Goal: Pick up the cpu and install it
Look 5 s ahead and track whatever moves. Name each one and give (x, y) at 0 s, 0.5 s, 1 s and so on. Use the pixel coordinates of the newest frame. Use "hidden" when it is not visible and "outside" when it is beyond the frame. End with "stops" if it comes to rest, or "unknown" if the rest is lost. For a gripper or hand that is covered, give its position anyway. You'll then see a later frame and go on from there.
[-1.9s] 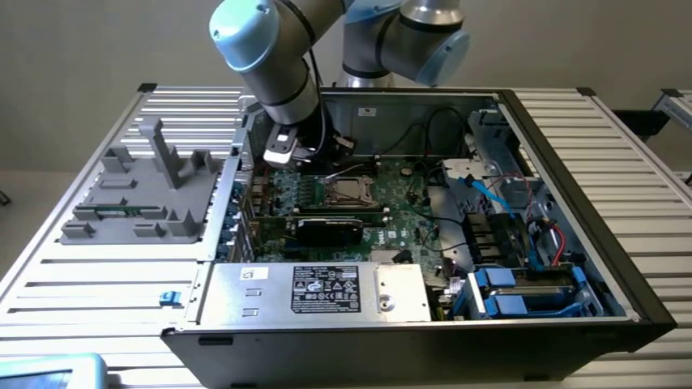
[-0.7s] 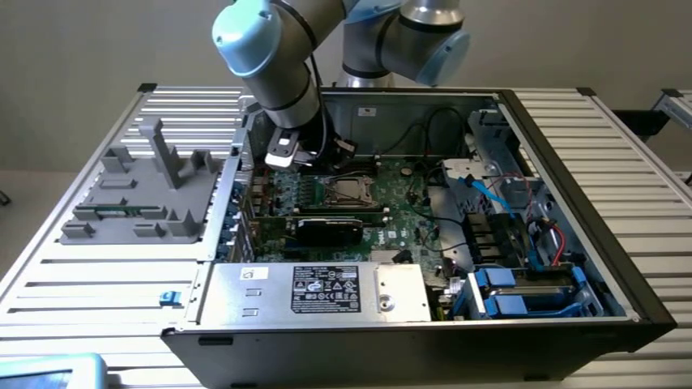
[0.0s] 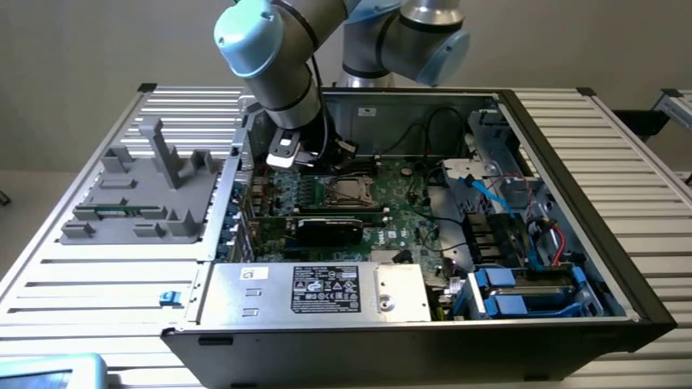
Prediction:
thin metal CPU socket lever: (347, 174) (347, 174) (347, 174) (347, 173) (345, 170) (342, 166) (339, 162) stops

